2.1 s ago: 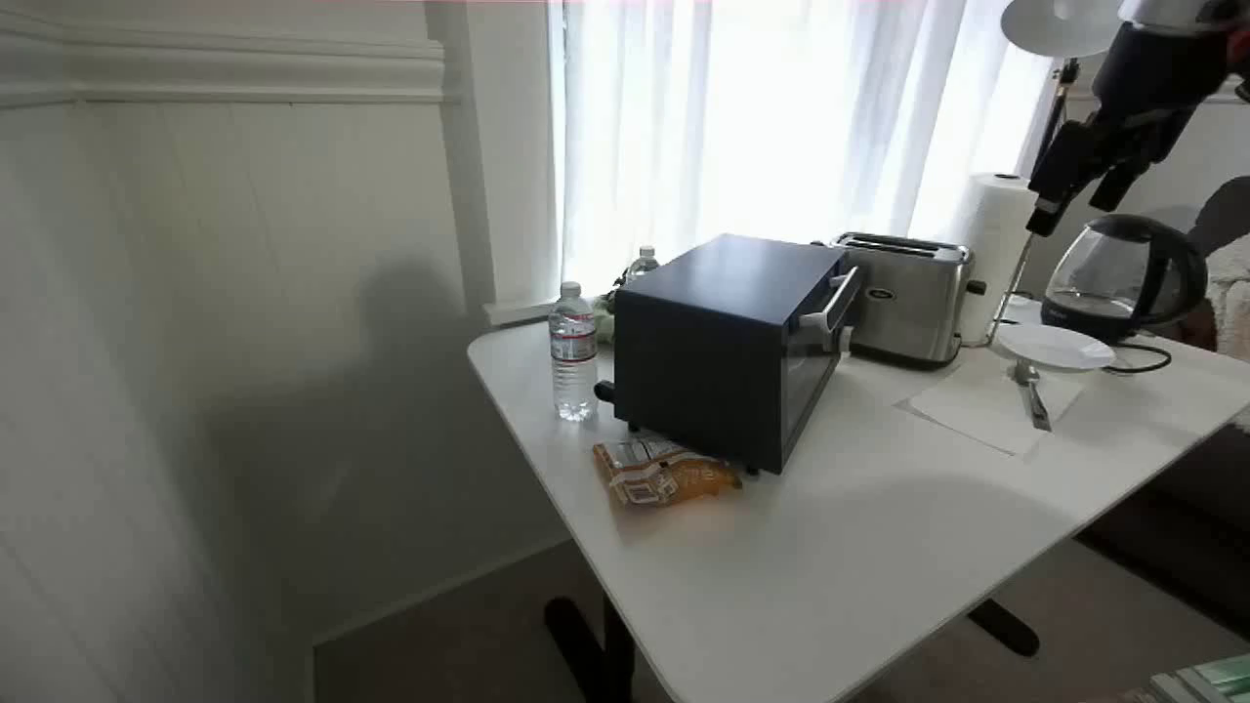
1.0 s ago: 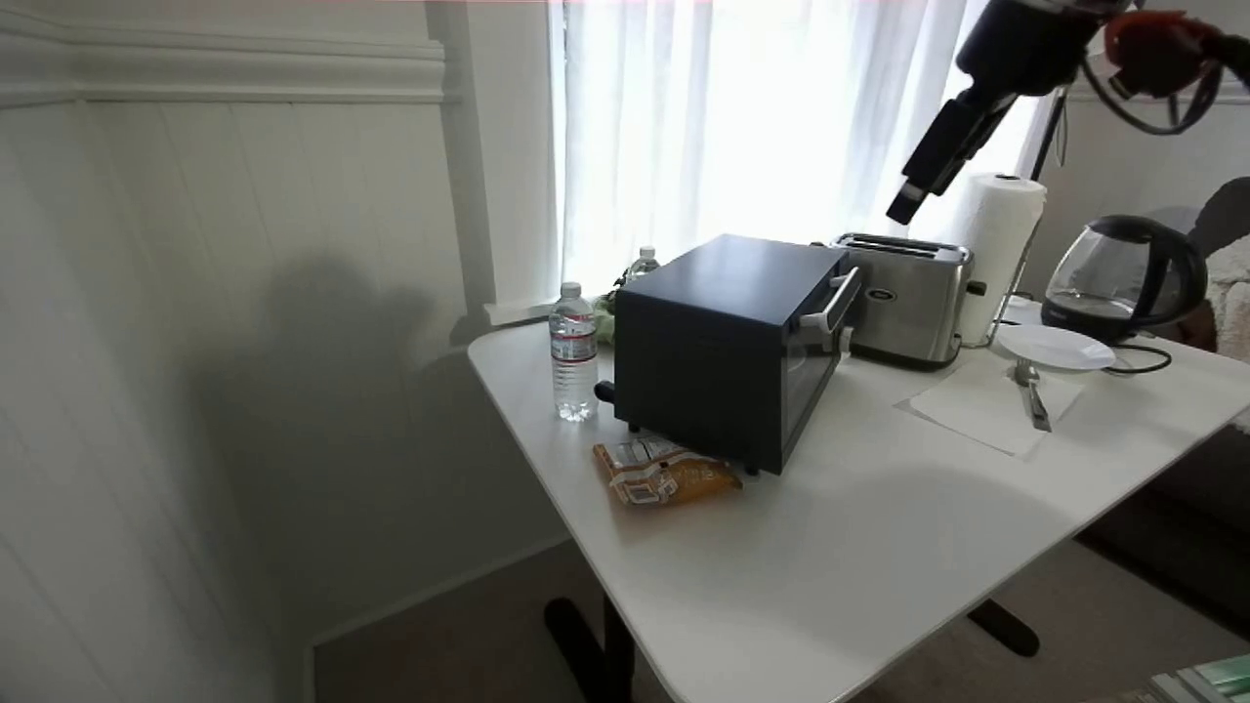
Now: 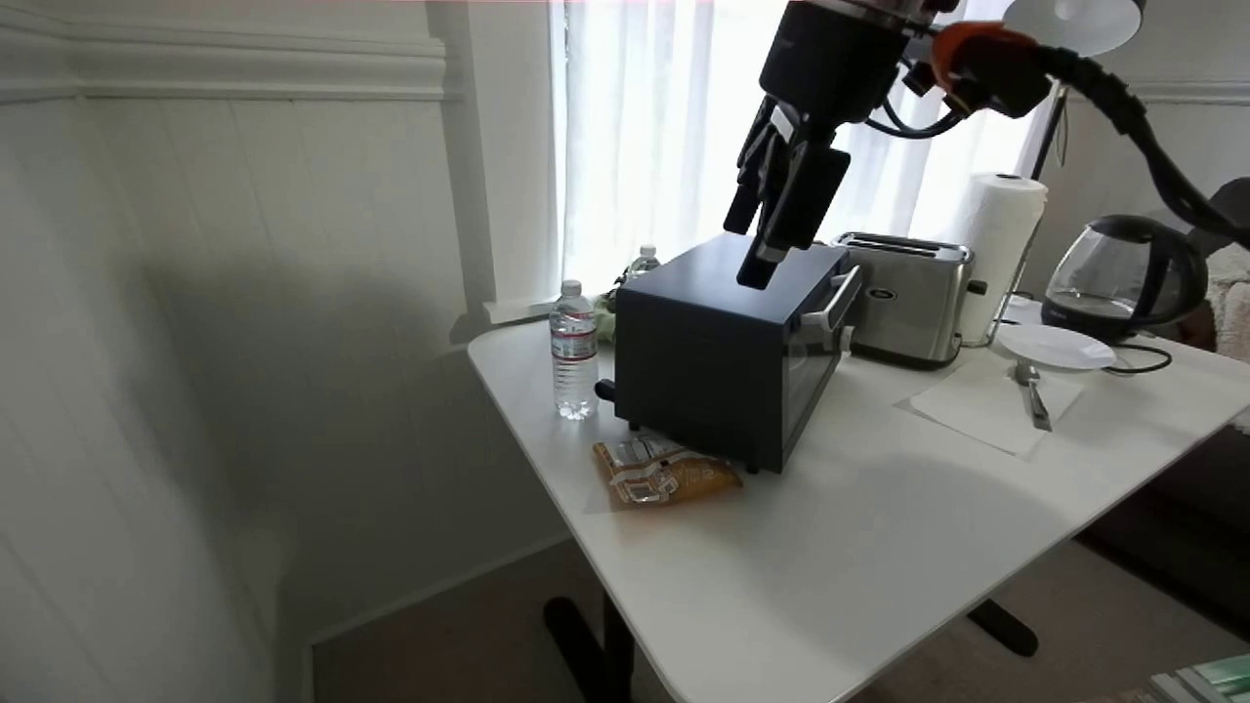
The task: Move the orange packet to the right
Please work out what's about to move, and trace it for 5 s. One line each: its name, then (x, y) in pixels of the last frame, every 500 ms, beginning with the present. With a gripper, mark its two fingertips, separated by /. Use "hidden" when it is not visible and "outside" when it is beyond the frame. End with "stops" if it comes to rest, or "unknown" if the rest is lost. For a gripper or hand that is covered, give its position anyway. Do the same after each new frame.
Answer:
orange snack packet: (666, 471) (666, 471) (666, 471) (666, 471) (666, 471) (666, 471) (666, 471) (666, 471) (666, 471) (649, 423) (653, 362)
gripper: (736, 231)/(749, 281) (737, 230)/(749, 279) (740, 312)/(769, 372) (711, 377)/(742, 447) (674, 414)/(693, 490) (653, 429)/(663, 506) (634, 450)/(638, 514) (622, 478)/(623, 507) (626, 487)/(626, 488) (607, 391)/(607, 391) (617, 290)/(616, 290)

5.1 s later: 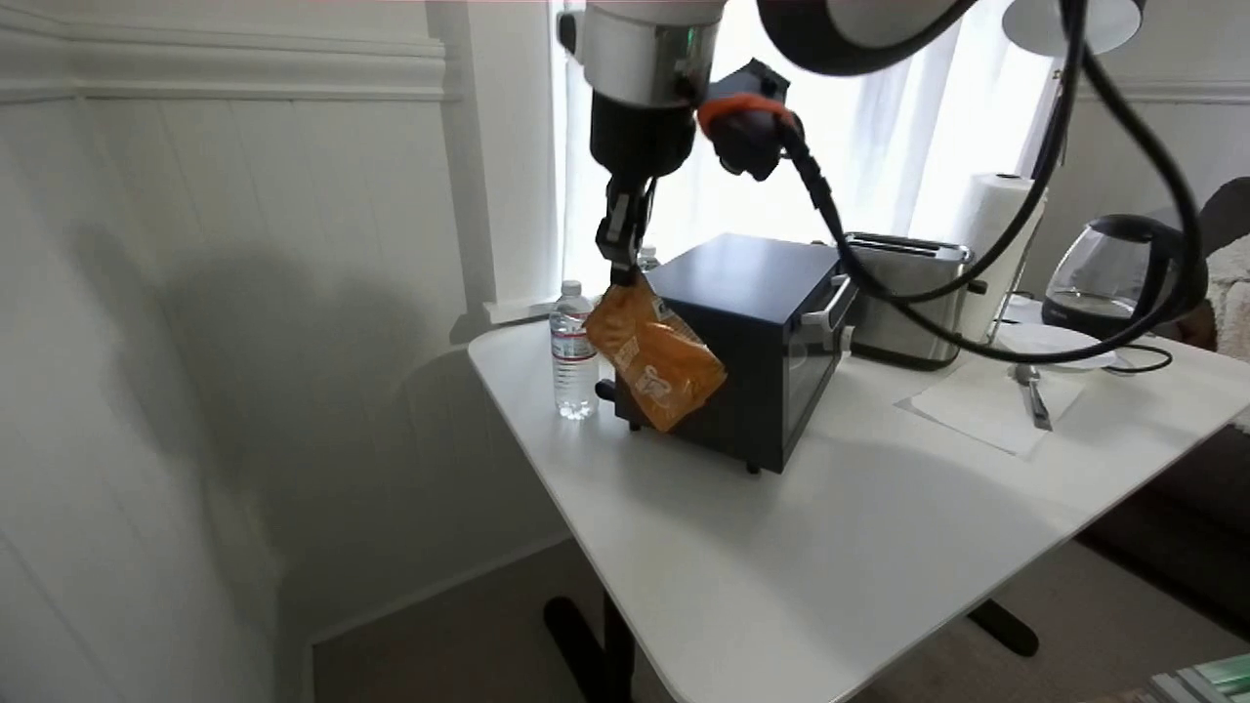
orange snack packet: (654, 353) (717, 257) (868, 175) (1041, 183) (1099, 192) (1090, 193) (1130, 183) (1135, 179) (1127, 175) (1104, 185) (1081, 196)
gripper: (623, 280)/(623, 280) (693, 165)/(693, 165) (854, 78)/(854, 79) (1040, 102)/(1040, 102) (1086, 112)/(1086, 112) (1095, 114)/(1095, 115) (1145, 117)/(1145, 117) (1147, 118)/(1147, 118) (1144, 120)/(1144, 120) (1141, 119)/(1140, 119) (1104, 136)/(1103, 136)

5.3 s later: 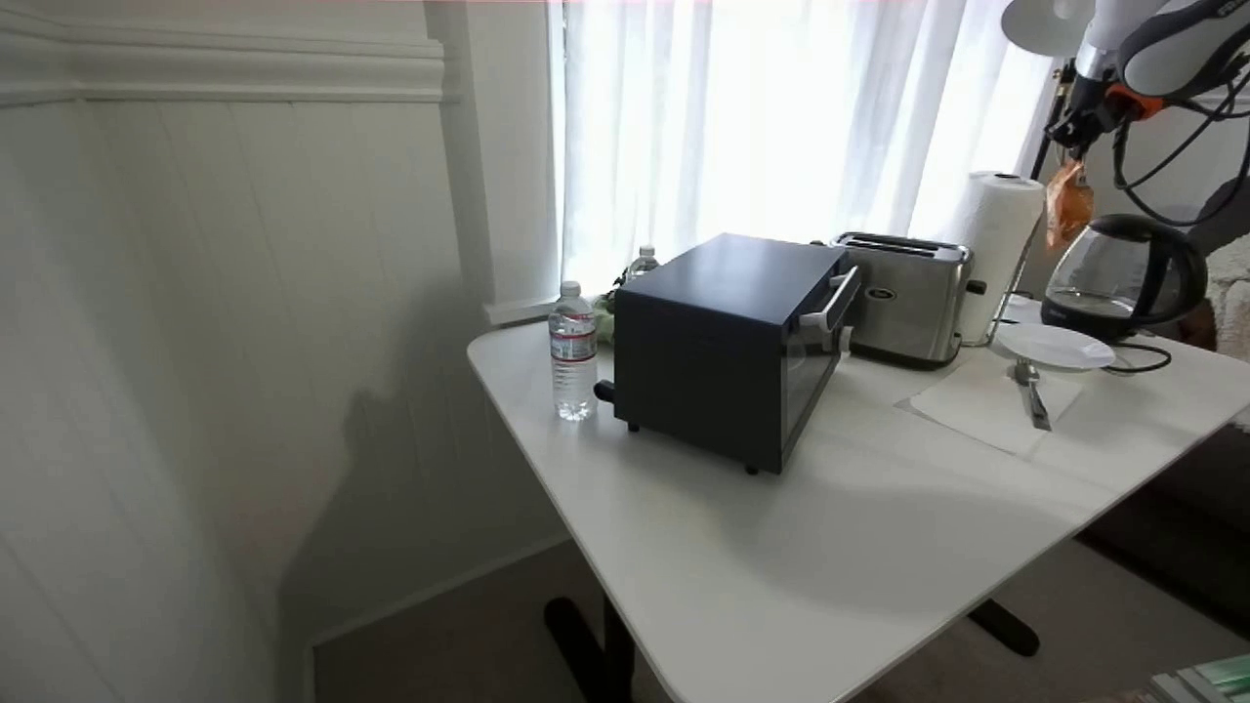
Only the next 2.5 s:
orange snack packet: (1068, 201) (1030, 234) (1003, 285) (992, 307) stops
gripper: (1079, 156)/(1079, 156) (1043, 195)/(1042, 195) (1041, 186)/(1020, 193) (1068, 151)/(1016, 164) (1108, 96)/(1046, 108) (1116, 56)/(1063, 54)

